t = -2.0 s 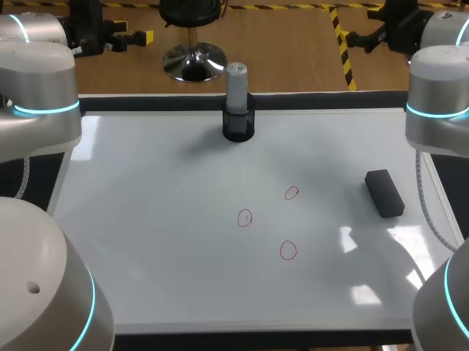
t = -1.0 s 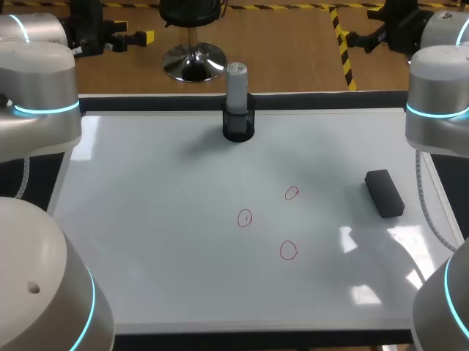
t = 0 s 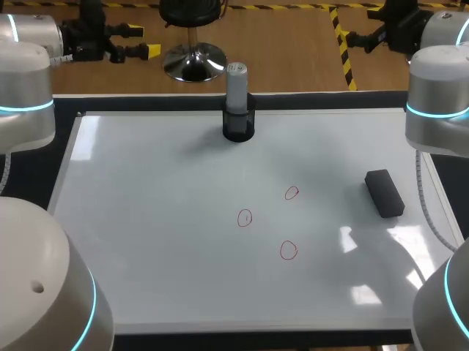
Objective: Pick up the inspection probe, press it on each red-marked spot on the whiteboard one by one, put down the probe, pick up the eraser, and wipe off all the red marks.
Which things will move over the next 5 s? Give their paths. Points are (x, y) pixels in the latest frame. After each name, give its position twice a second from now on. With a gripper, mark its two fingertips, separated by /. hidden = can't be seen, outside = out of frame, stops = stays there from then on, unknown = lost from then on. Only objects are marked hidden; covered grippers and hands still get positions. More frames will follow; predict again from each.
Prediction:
robot's left gripper: (143, 31)/(159, 45) (160, 33)/(167, 53) (173, 37)/(173, 59) (190, 46)/(185, 68) (209, 58)/(201, 79) (222, 66)/(214, 86) (230, 74)/(220, 94) (238, 80)/(228, 99) (247, 84)/(236, 103) (254, 89)/(244, 106) (253, 92)/(246, 103)

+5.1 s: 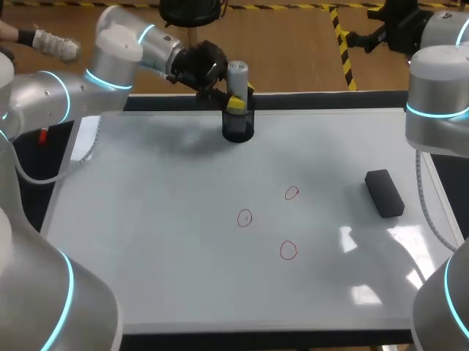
gray inspection probe: (237, 96) (238, 91) (239, 82) (242, 72) (243, 64) (243, 51) (242, 45) (241, 44) (241, 44) (240, 46) (236, 54)
robot's left gripper: (253, 91)/(246, 102) (254, 86)/(246, 98) (256, 76)/(247, 88) (259, 67)/(250, 80) (260, 59)/(251, 72) (260, 46)/(252, 60) (259, 39)/(251, 53) (259, 38)/(251, 53) (259, 38)/(251, 53) (259, 37)/(251, 52) (253, 38)/(245, 53)

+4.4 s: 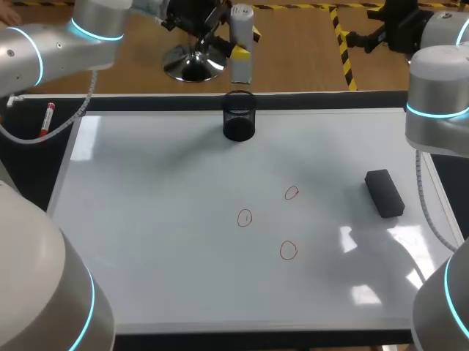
gray inspection probe: (241, 44) (237, 52) (232, 61) (228, 69) (233, 88) (238, 107) (242, 126) (245, 145) (242, 164) (240, 177) (241, 183)
robot's left gripper: (259, 38)/(251, 53) (255, 36)/(247, 51) (247, 48)/(239, 63) (246, 63)/(239, 78) (248, 80)/(242, 96) (253, 98)/(248, 115) (263, 118)/(257, 135) (267, 138)/(261, 155) (261, 155)/(256, 172) (255, 169)/(250, 186) (260, 175)/(254, 194)

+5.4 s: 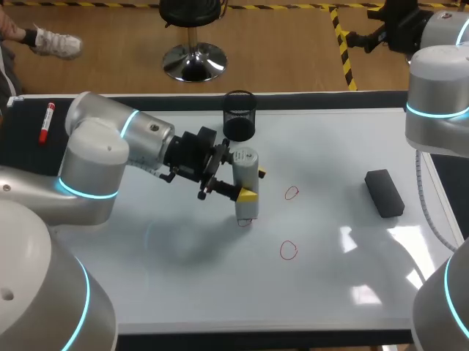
robot's right gripper: (340, 33)/(364, 14) (340, 33)/(364, 14) (340, 33)/(364, 14) (340, 33)/(364, 14) (340, 33)/(364, 14) (340, 33)/(364, 14) (340, 33)/(364, 14) (333, 28)/(354, 6) (355, 9)/outside (367, 13)/outside (369, 14)/outside

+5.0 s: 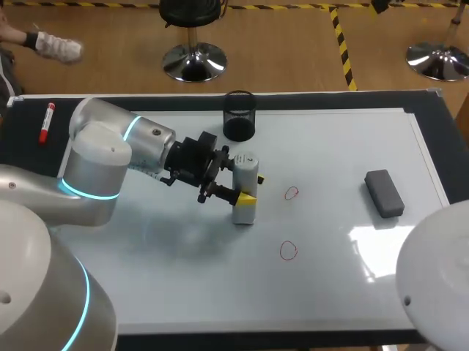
robot's right gripper: (369, 14)/outside (372, 17)/(400, 6) (380, 26)/(413, 16) (389, 40)/(425, 32) (395, 60)/(434, 53) (399, 87)/(441, 81) (394, 107)/(436, 103) (394, 107)/(436, 104) (394, 107)/(436, 104) (392, 115)/(434, 112) (392, 129)/(433, 127)

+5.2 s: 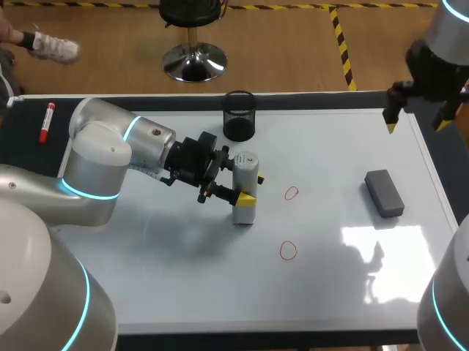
dark gray eraser: (385, 194) (385, 194) (385, 194) (385, 194) (385, 194) (385, 194) (385, 194) (385, 194) (385, 194) (388, 192) (392, 186)
robot's right gripper: (390, 131)/(431, 129) (387, 138)/(426, 137) (382, 152)/(419, 148) (379, 170)/(414, 164) (371, 184)/(405, 176) (367, 196)/(400, 188) (366, 204)/(398, 195) (365, 203)/(397, 195) (370, 203)/(398, 197) (377, 199)/(394, 196) (381, 194)/(400, 192)

